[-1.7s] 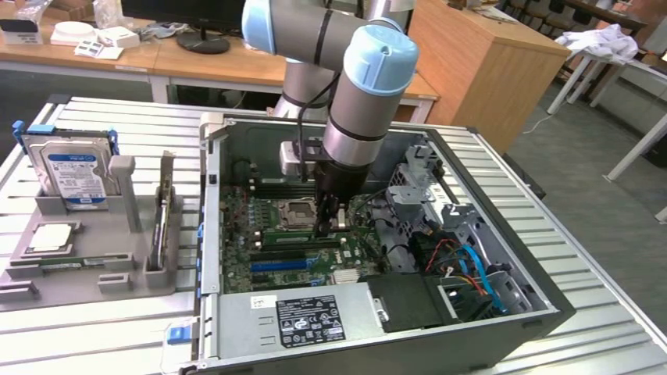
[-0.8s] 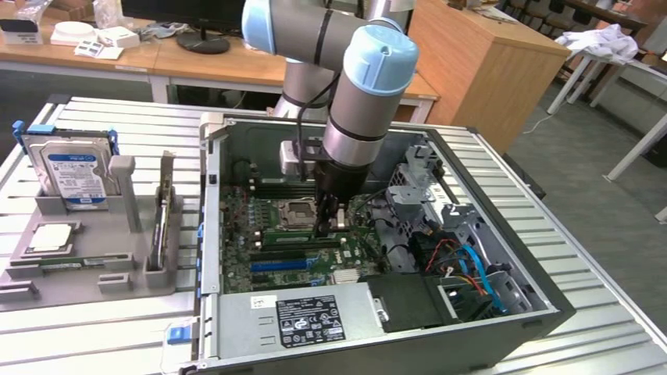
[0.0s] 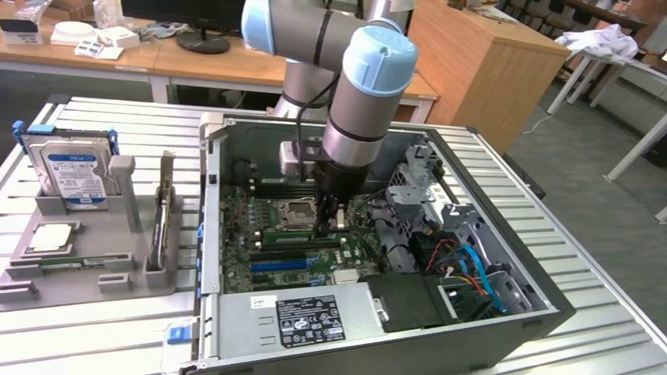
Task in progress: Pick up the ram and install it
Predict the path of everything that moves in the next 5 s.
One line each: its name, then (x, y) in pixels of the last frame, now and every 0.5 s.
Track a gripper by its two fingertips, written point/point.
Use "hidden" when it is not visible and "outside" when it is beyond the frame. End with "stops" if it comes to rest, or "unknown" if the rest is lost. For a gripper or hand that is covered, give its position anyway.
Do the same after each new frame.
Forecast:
gripper: (319, 235)/(319, 236) (319, 236)/(319, 236) (318, 236)/(319, 237) (318, 236)/(318, 237) (318, 235)/(319, 239) (318, 233)/(319, 241) (318, 233)/(319, 240) (319, 230)/(320, 237) (321, 224)/(322, 232) (323, 218)/(325, 225) (325, 211)/(327, 218)

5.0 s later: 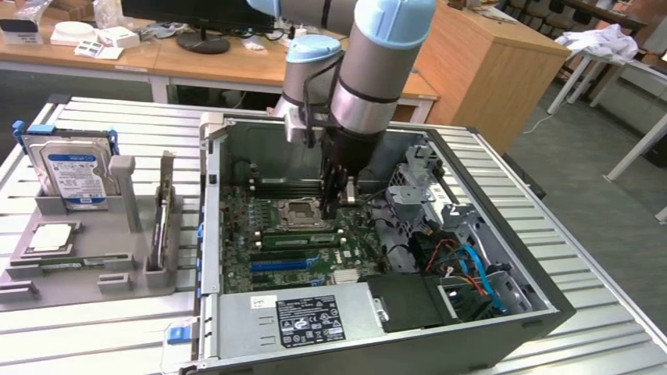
gripper: (325, 211)/(327, 218) (327, 203)/(329, 211) (330, 196)/(331, 203) (332, 189)/(334, 196) (333, 183)/(335, 191) (335, 178)/(337, 186) (336, 176)/(338, 183) stops

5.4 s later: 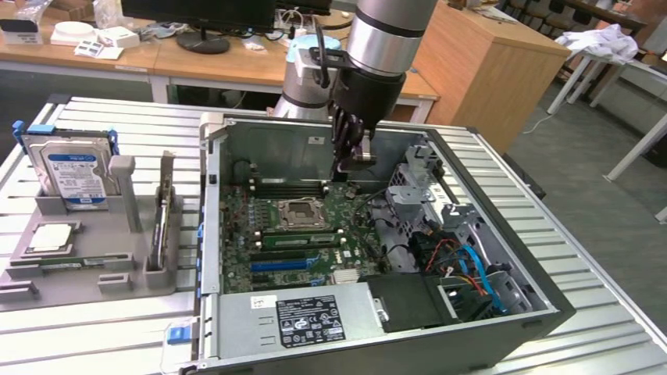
gripper: (337, 179)/(337, 180) (337, 179)/(337, 180) (339, 179)/(339, 180) (344, 179)/(344, 180) (349, 179)/(349, 180) (354, 180)/(354, 180) (355, 180)/(355, 180) (355, 180)/(355, 180) (355, 182)/(355, 182) stops

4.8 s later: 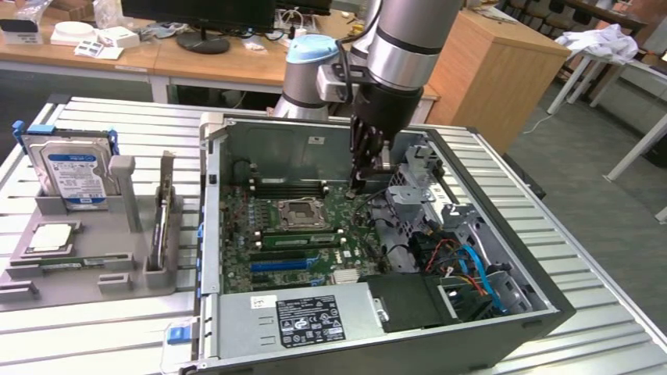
gripper: (355, 186)/(355, 186) (355, 188)/(355, 188) (355, 188)/(355, 188) (353, 188)/(353, 189) (352, 188)/(352, 189) (351, 190)/(351, 190) (350, 194)/(350, 194) (349, 198)/(349, 198) (348, 201)/(348, 201) (347, 203)/(347, 204) (346, 206)/(346, 206)

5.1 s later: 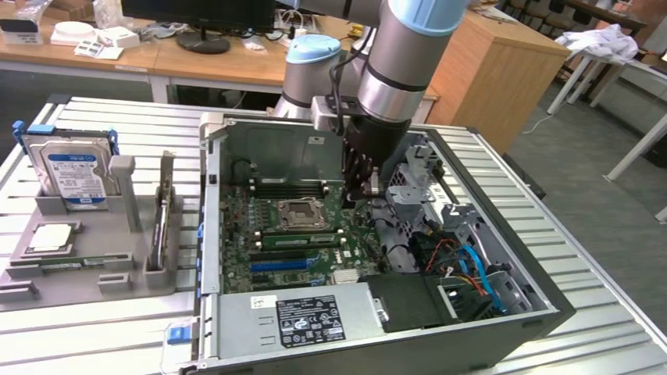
gripper: (346, 206)/(346, 207) (345, 208)/(345, 208) (345, 208)/(345, 208) (345, 209)/(345, 209) (344, 211)/(344, 211) (343, 213)/(343, 213) (343, 215)/(343, 215) (342, 217)/(342, 217) (341, 219)/(341, 219) stops

